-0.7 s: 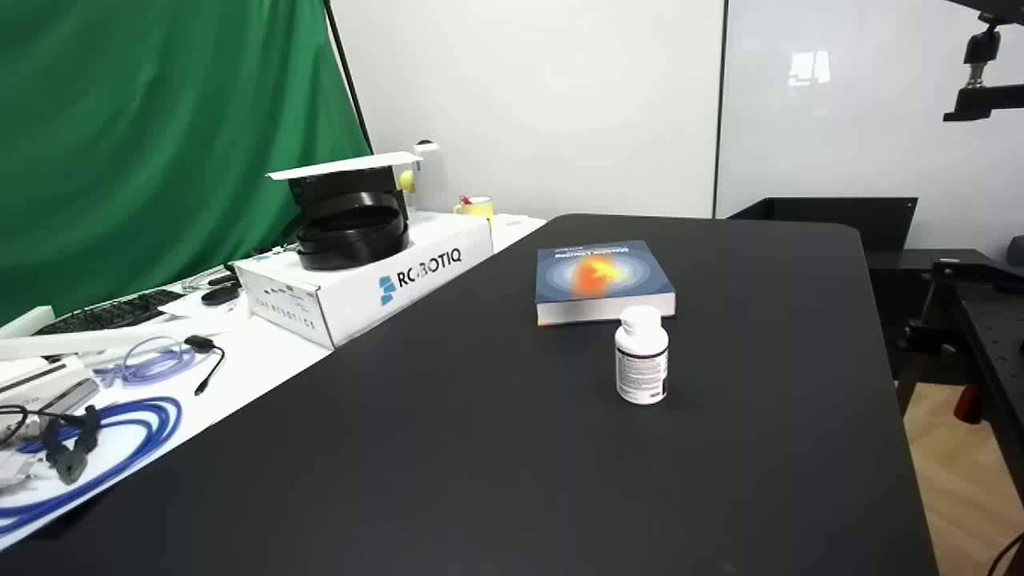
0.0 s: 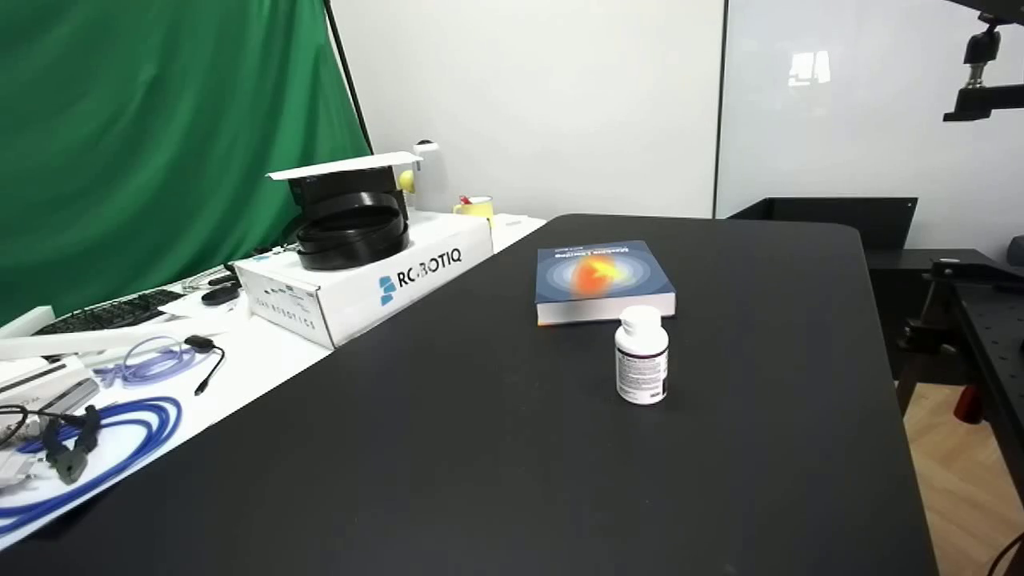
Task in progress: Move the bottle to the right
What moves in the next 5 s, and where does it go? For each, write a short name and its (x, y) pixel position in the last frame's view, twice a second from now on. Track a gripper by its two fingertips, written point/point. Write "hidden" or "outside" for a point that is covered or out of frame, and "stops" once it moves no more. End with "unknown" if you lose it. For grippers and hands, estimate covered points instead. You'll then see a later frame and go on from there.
white pill bottle: (642, 355) (642, 355) (642, 355) (642, 355) (642, 355) (642, 355) (646, 355) (655, 355) (662, 354) (648, 338) (636, 309)
gripper: outside outside (615, 77)/(540, 79) (674, 175)/(607, 193) (670, 174)/(603, 192) (656, 230)/(590, 250) (685, 287)/(619, 314) (681, 314)/(634, 333) (675, 321)/(640, 335) (670, 318)/(634, 331) (645, 276)/(610, 286)

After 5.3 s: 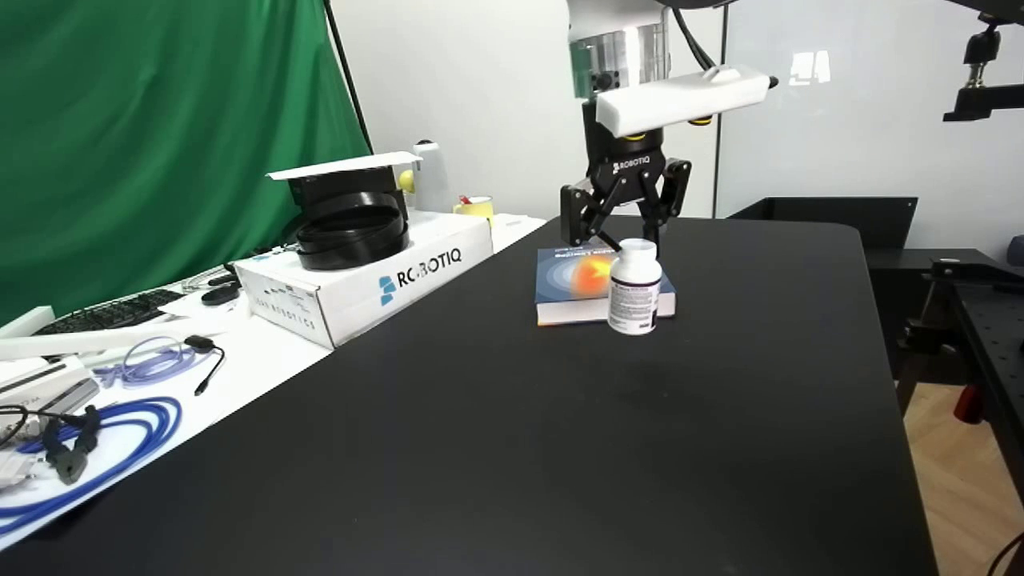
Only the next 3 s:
white pill bottle: (635, 288) (638, 245) stops
gripper: (648, 257)/(614, 268) (650, 218)/(620, 228) (637, 208)/(610, 217) (641, 215)/(616, 224) (641, 216)/(613, 227) (633, 188)/(584, 205) (618, 147)/(566, 162)

